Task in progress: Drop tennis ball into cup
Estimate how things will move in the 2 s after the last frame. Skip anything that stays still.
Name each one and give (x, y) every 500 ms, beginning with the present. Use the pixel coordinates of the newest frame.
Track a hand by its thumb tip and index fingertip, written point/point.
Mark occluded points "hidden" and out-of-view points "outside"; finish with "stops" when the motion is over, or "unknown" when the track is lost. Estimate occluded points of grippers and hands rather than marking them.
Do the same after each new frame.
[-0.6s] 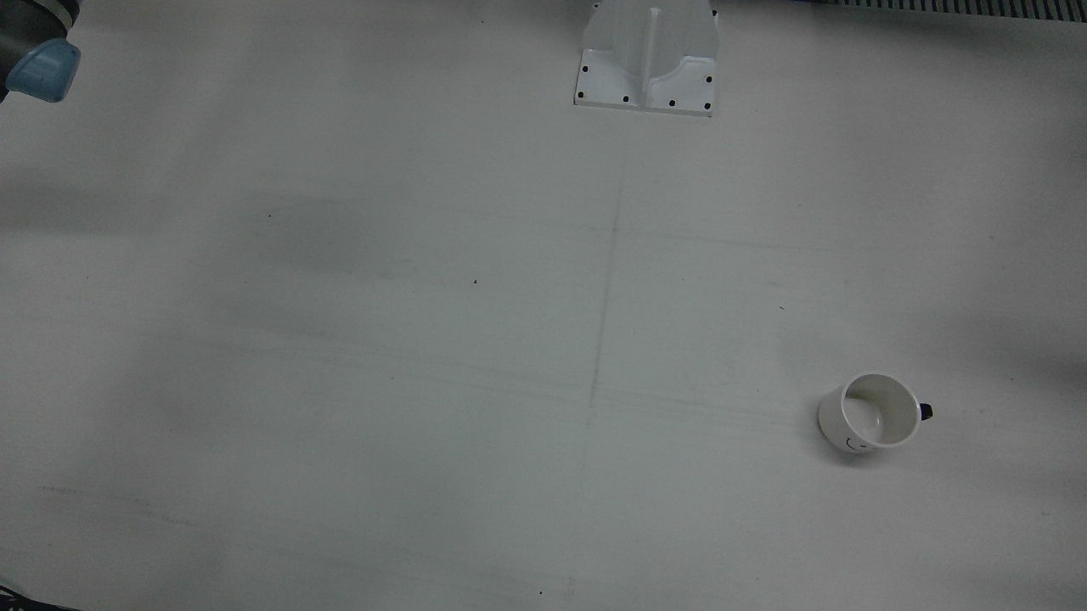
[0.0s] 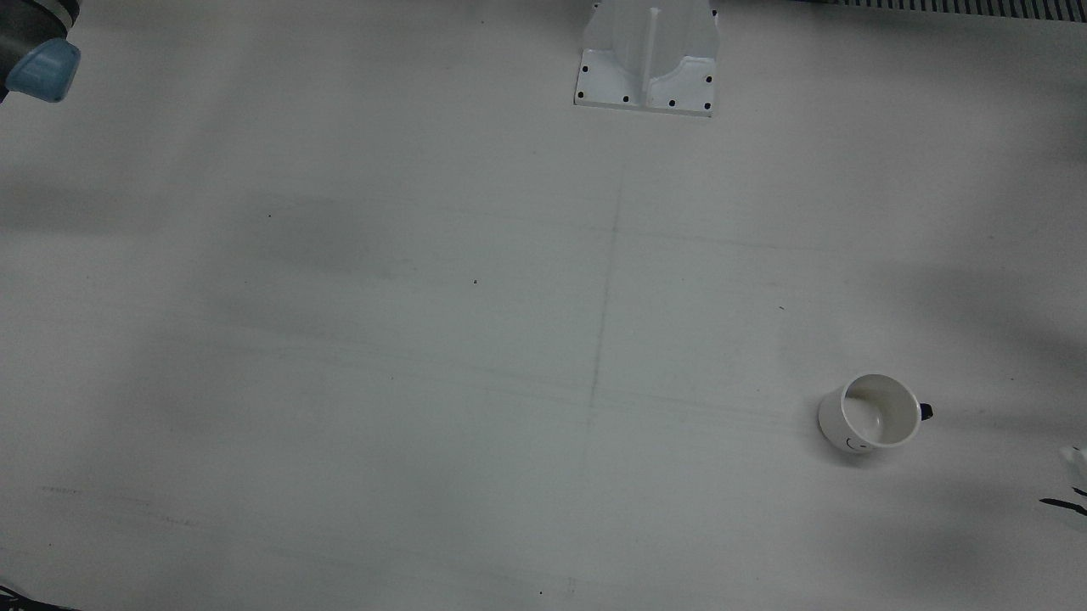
yellow tennis ball: hidden hidden (953, 399) (926, 403) (884, 409)
robot hand: (1063, 450)/(1041, 499) (1000, 409)/(981, 456) (938, 369)/(921, 412) (957, 372)/(933, 426) (1022, 398)/(985, 470)

